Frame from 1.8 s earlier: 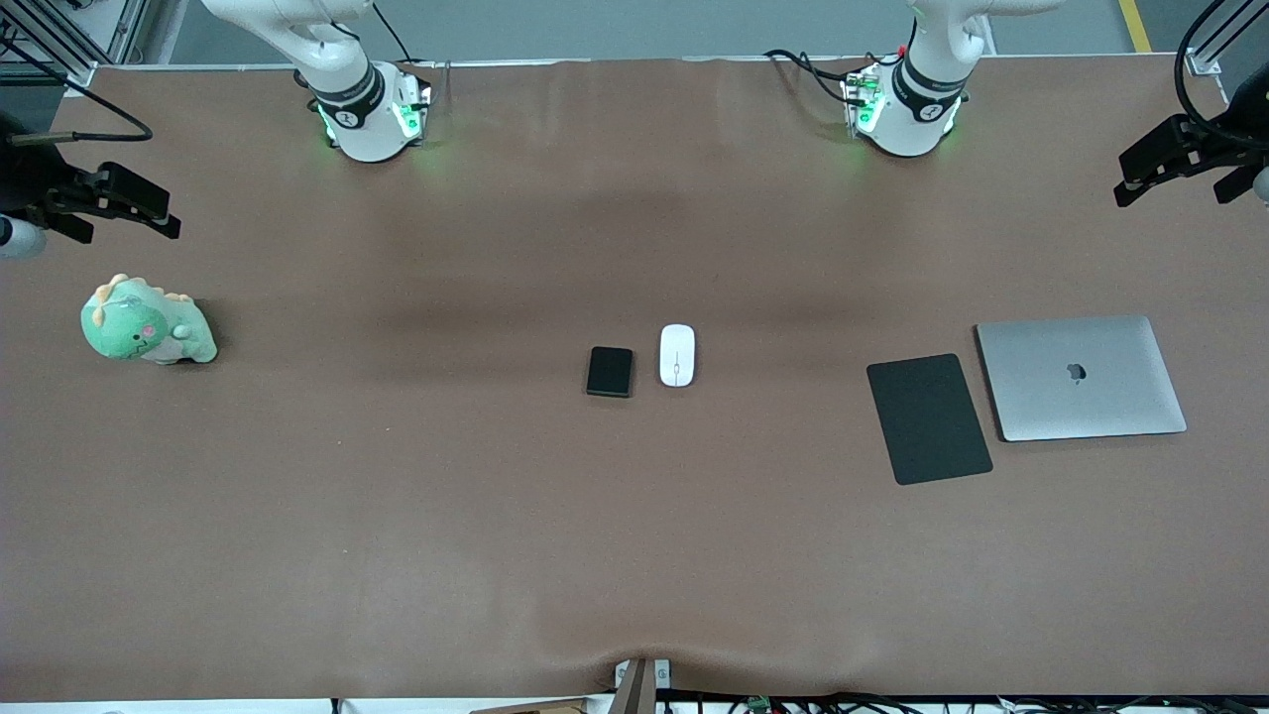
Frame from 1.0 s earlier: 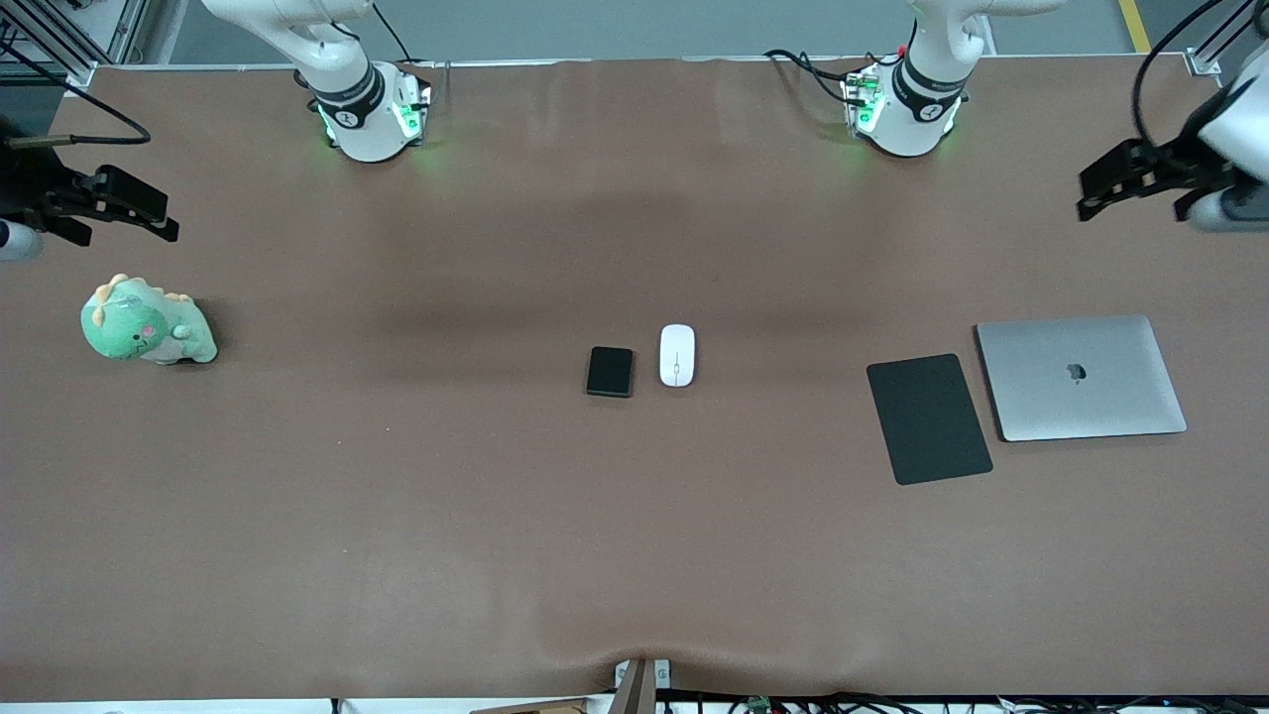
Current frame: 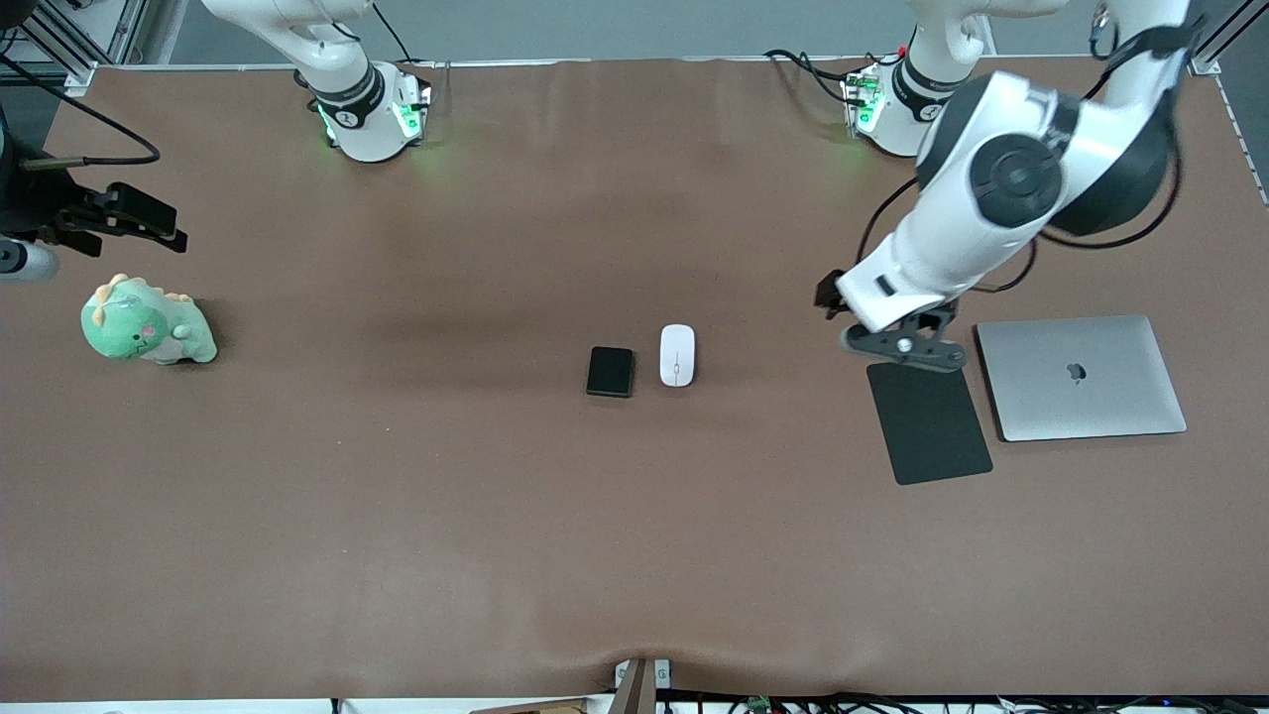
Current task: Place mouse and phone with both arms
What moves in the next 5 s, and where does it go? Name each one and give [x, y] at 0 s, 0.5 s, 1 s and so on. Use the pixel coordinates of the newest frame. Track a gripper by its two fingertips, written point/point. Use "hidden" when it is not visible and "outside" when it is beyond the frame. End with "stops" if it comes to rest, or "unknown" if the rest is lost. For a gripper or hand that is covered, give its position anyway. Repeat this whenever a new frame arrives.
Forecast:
white computer mouse: [676, 355] [676, 355] [676, 355] [676, 355] hidden hidden hidden hidden hidden hidden [937, 419]
robot's left gripper: [829, 315]/[896, 328] [730, 329]/[788, 341] [664, 335]/[715, 342] [651, 349]/[695, 353] [651, 354]/[692, 358] [653, 354]/[693, 359] [658, 357]/[693, 361] [671, 370]/[704, 373] [785, 402]/[823, 402] [897, 420]/[935, 418] [924, 426]/[959, 425]
robot's right gripper: [106, 250]/[184, 245] [125, 271]/[199, 268] [154, 296]/[224, 293] [226, 319]/[294, 314] [297, 334]/[364, 330] [348, 345]/[412, 346] [441, 340]/[503, 342] [473, 347]/[533, 349] [519, 356]/[575, 359] [553, 366]/[606, 367] [581, 366]/[632, 368]

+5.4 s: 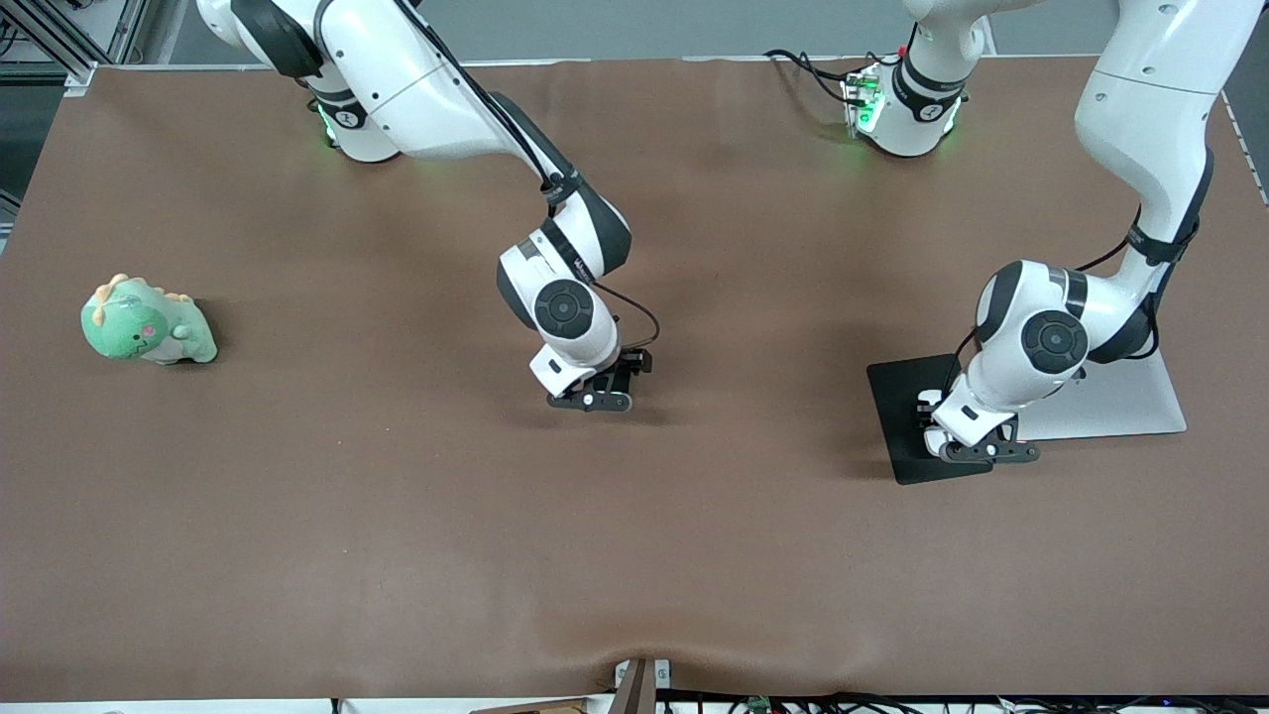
small black phone: [611, 371] [605, 374] [598, 377] [547, 385] [483, 391] [416, 392] [362, 387] [323, 371] [294, 353] [286, 342] [288, 337]
robot's left gripper: [924, 429]/[958, 429] [913, 431]/[952, 432] [921, 437]/[978, 438] [990, 400]/[1064, 396] [1048, 319]/[1134, 307] [1096, 271]/[1190, 266] [1100, 230]/[1193, 227] [1097, 229]/[1190, 226] [1091, 242]/[1181, 239] [1080, 254]/[1166, 253] [1089, 253]/[1174, 250]
robot's right gripper: [585, 366]/[635, 368] [595, 365]/[636, 368] [578, 367]/[619, 372] [531, 372]/[573, 382] [465, 375]/[507, 388] [396, 378]/[439, 390] [347, 376]/[388, 383] [292, 366]/[334, 371] [283, 343]/[322, 346] [260, 336]/[299, 338] [270, 332]/[308, 333]

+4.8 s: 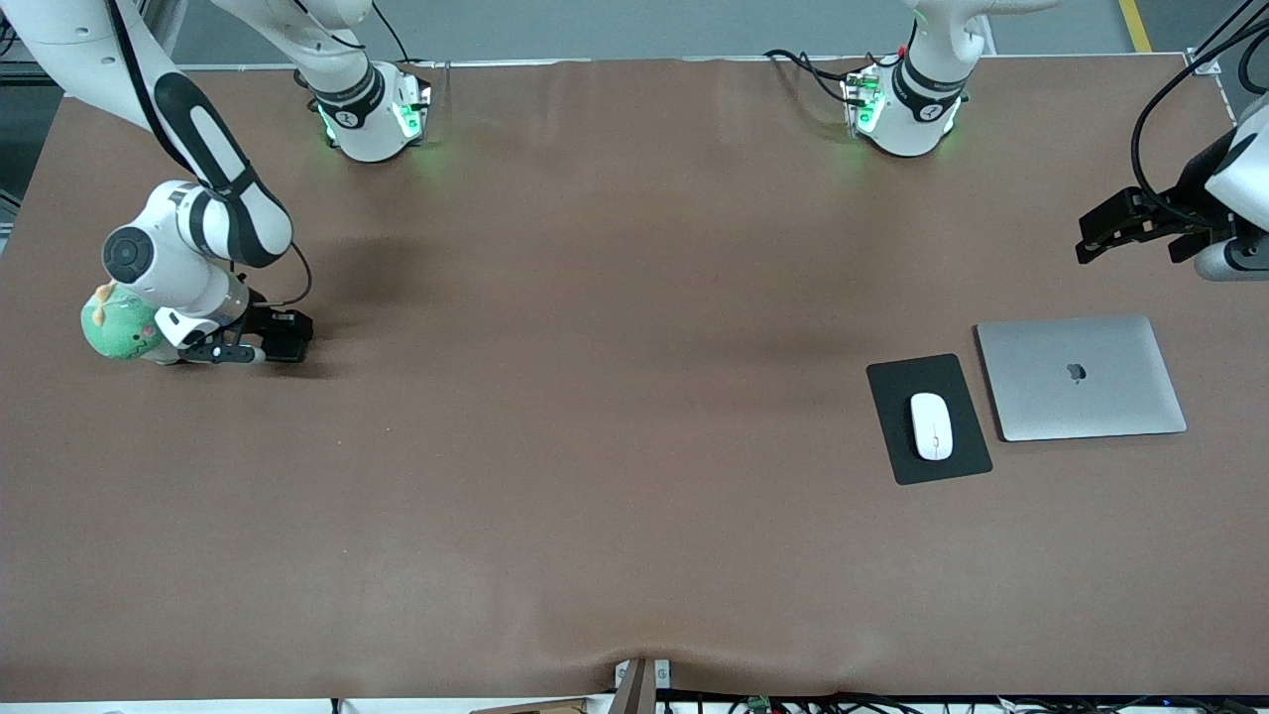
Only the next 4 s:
robot's left gripper: [1083, 256]/[1169, 255] [1087, 247]/[1173, 241] [1094, 239]/[1180, 233] [1098, 238]/[1185, 231] [1102, 236]/[1188, 229] [1102, 234]/[1189, 226] [1113, 232]/[1199, 222] [1113, 203]/[1200, 194] [1100, 204]/[1186, 196]
robot's right gripper: [268, 332]/[306, 334] [266, 323]/[312, 325] [235, 337]/[283, 337] [188, 371]/[246, 367] [122, 370]/[189, 363] [75, 351]/[152, 341] [34, 266]/[119, 254] [73, 226]/[154, 211] [64, 226]/[147, 212]

